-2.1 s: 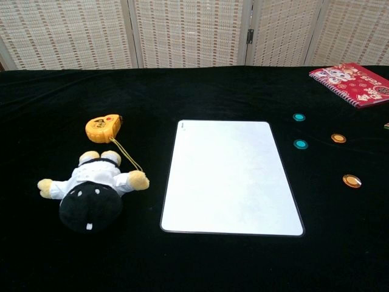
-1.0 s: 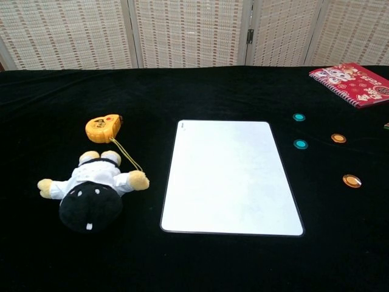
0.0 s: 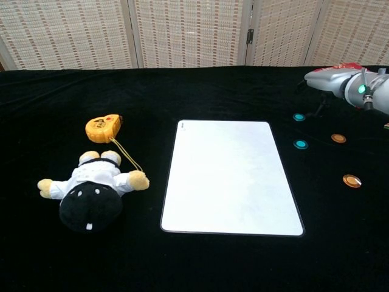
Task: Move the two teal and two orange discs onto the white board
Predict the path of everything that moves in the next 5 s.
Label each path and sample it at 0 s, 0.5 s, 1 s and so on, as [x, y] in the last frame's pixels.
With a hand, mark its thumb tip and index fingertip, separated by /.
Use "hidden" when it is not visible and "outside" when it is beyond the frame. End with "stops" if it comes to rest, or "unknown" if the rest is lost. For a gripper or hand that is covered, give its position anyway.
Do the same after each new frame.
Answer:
teal disc: [299, 117] [299, 117] [298, 117] [289, 112] [264, 120] [233, 139] [227, 145] stops
right robot hand: [307, 115]/[294, 97] [305, 119]/[292, 112] [305, 120]/[293, 114] [294, 116]/[284, 108] [269, 125]/[259, 116] [239, 144]/[227, 134] [226, 137]/[205, 117] [296, 127]/[275, 108] [314, 149]/[297, 133] [307, 152]/[294, 139] [305, 150]/[294, 139]

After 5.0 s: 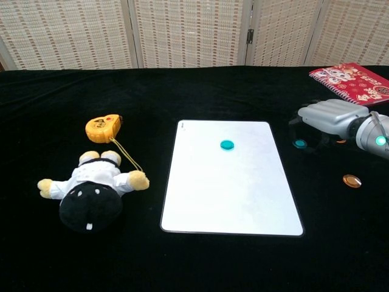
teal disc: [300, 144] [299, 137] [273, 134] [251, 137] [246, 142] [240, 145] stops
orange disc: [352, 181] [352, 181] [352, 181] [352, 181] [352, 181] [352, 181] [352, 181] [352, 181] [352, 181] [351, 178] [329, 166]
right robot hand: [305, 150]/[294, 139] [304, 144]/[293, 133] [278, 141]/[266, 131] [256, 143]/[245, 133] [254, 145]/[240, 133] [273, 139]/[252, 118] [334, 146]/[315, 127] [367, 179]/[346, 161] [358, 190]/[341, 173] [356, 187]/[341, 172] [334, 175]/[318, 161]

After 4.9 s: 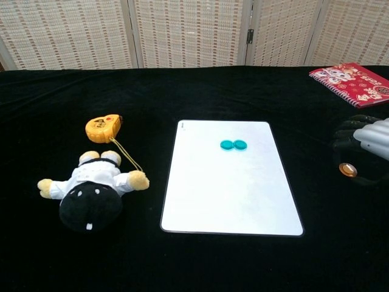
orange disc: [348, 170] [275, 156] [243, 168] [231, 173] stops
orange disc: hidden hidden hidden [339, 138] [339, 138] [339, 138] [339, 138] [338, 139] [326, 135] [284, 142] [254, 166]
right robot hand: [353, 179]/[337, 164] [280, 165]/[264, 153] [248, 170]/[223, 148] [272, 142]/[250, 123] [313, 129]/[298, 114] [337, 139]/[324, 125] [345, 145]/[333, 132] [345, 145]/[334, 134] [332, 141]/[320, 130] [290, 149]/[277, 137] [260, 172]/[246, 161]

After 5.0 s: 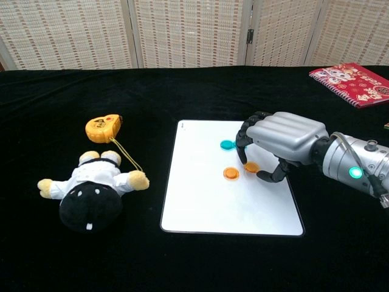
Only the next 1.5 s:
orange disc: [252, 167] [249, 168] [246, 173] [246, 173]
right robot hand: [258, 174]/[244, 162] [256, 175]/[242, 164] [281, 148]/[254, 113] [370, 100]/[342, 44]

